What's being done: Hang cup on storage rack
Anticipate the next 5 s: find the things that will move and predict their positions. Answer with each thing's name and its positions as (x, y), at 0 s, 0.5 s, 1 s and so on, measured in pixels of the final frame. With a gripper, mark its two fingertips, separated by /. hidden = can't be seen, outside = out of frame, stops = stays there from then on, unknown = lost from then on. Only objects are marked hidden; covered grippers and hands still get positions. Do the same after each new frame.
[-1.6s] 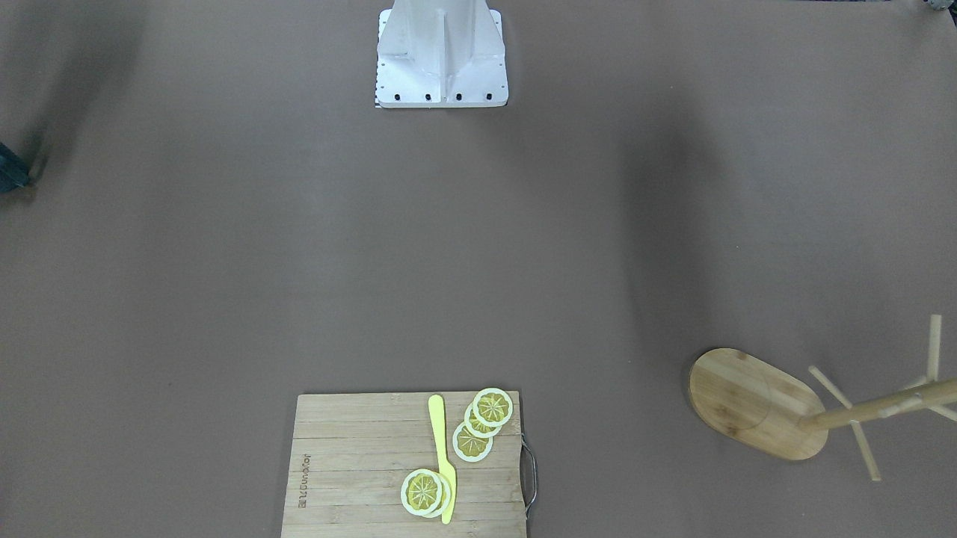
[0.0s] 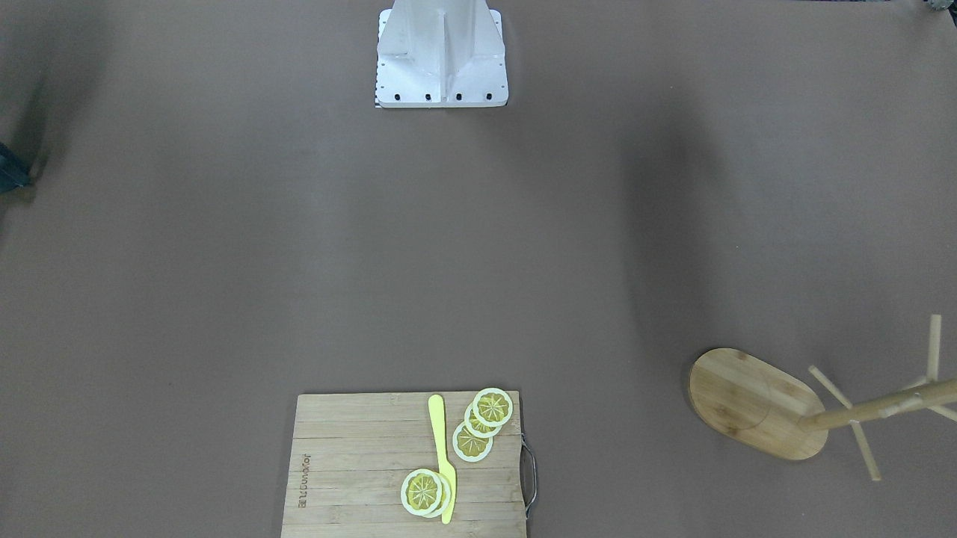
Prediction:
blue mug: (4, 167) (4, 167) (4, 167) (4, 169) (2, 172) (0, 185) (4, 236) (63, 279) (144, 299) (264, 284) (383, 270)
robot's right gripper: outside outside outside outside outside outside outside outside (157, 275)/(154, 275) (327, 249)/(324, 249) (388, 256)/(385, 256)

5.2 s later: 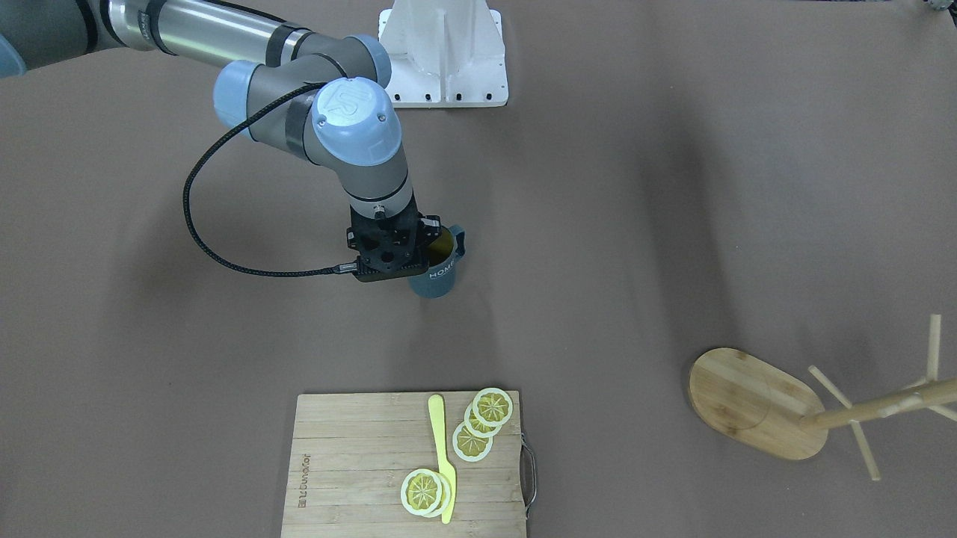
robot's left gripper: outside outside outside outside outside (928, 169)/(862, 133) (771, 251)/(725, 205) (648, 279)/(614, 234) (564, 278)/(534, 235) (527, 268)/(499, 226) (497, 260)/(469, 221)
robot's right gripper: (406, 260)/(403, 260) (421, 259)/(419, 259) (429, 262)/(421, 263) (457, 254)/(412, 260) (421, 275)/(359, 282) (314, 313)/(249, 320) (246, 331)/(180, 339) (196, 340)/(130, 346) (109, 351)/(43, 351) (33, 350)/outside outside

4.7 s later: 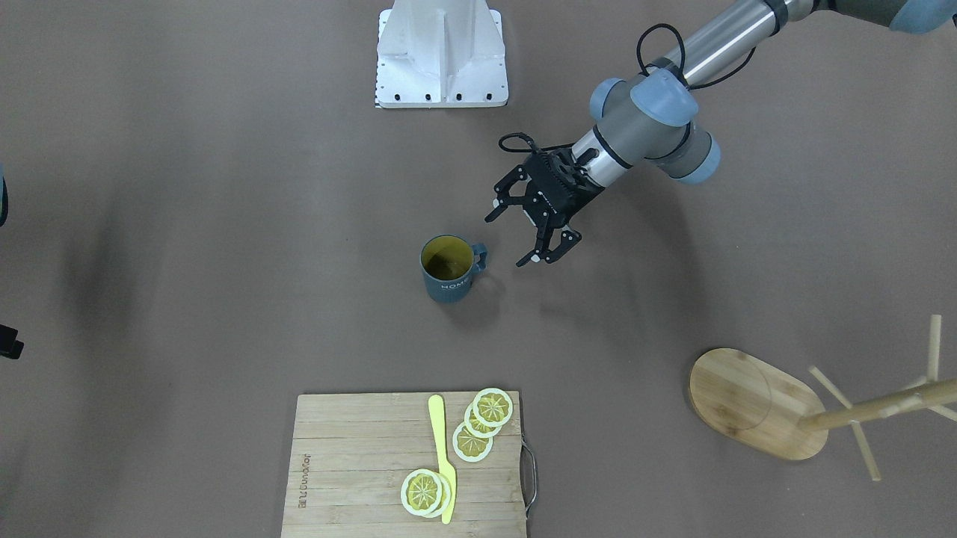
blue mug: (450, 267) (450, 267) (450, 267) (447, 267) (445, 268) (454, 274) (468, 282) (549, 309) (632, 316) (712, 295) (760, 292)
robot's left gripper: (517, 263)/(488, 222) (493, 262)/(465, 222) (492, 266)/(465, 229) (475, 258)/(458, 235) (466, 250)/(458, 240) (461, 241)/(453, 232) (490, 256)/(481, 247) (573, 287)/(566, 281) (648, 283)/(650, 278) (716, 260)/(727, 255) (765, 252)/(781, 247)
robot's right gripper: (18, 350)/outside outside outside outside outside outside outside outside outside stops

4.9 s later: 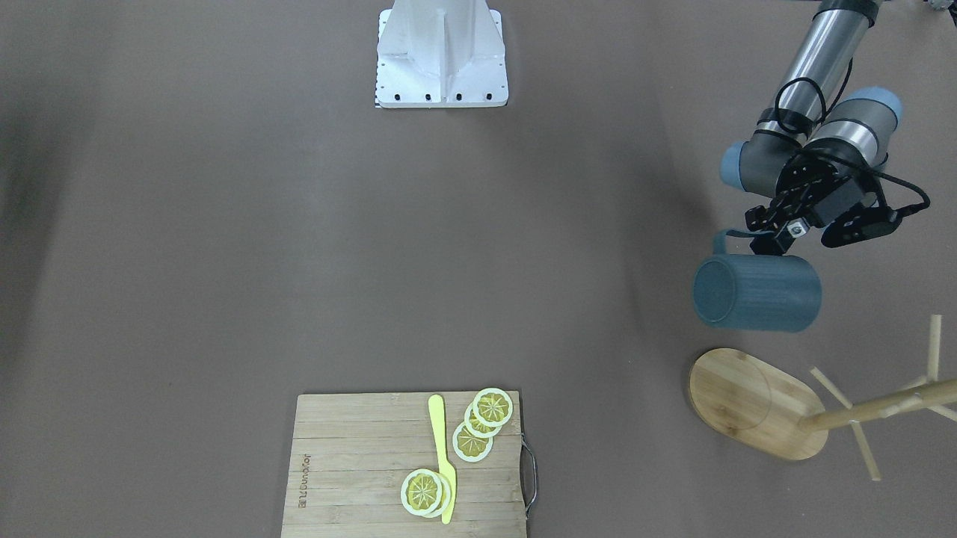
blue mug: (757, 288) (784, 313) (811, 338) (833, 363) (850, 387) (864, 406) (868, 405) (872, 403) (874, 403) (873, 407) (871, 411)
robot's left gripper: (759, 253)/(774, 248) (802, 269)/(819, 263) (812, 297)/(829, 291) (815, 322)/(832, 317) (830, 350)/(848, 346) (847, 364)/(865, 360) (854, 366)/(872, 363) (858, 363)/(876, 360) stops

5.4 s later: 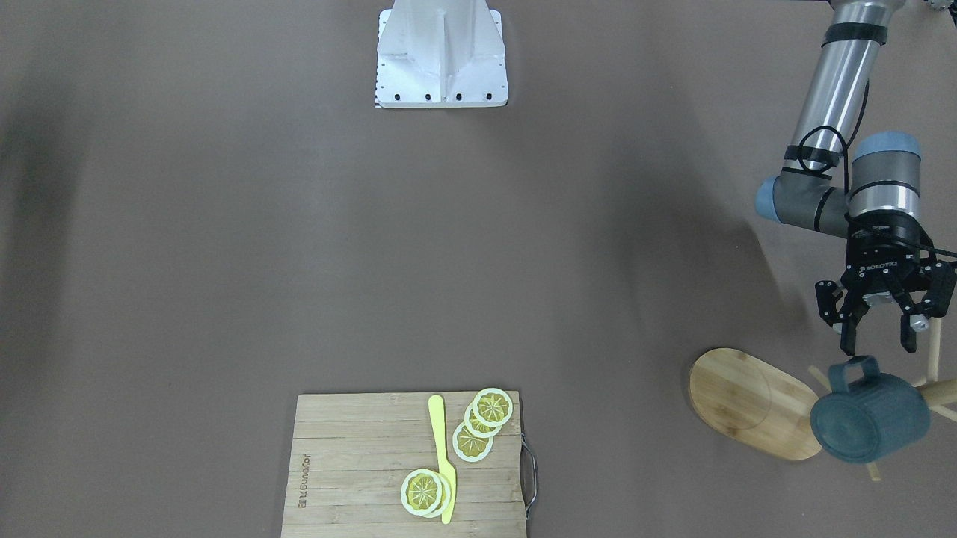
robot's left gripper: (853, 355)/(900, 351) (845, 331)/(931, 322) (867, 276)/outside (885, 208)/outside (893, 166)/outside outside outside outside outside outside outside

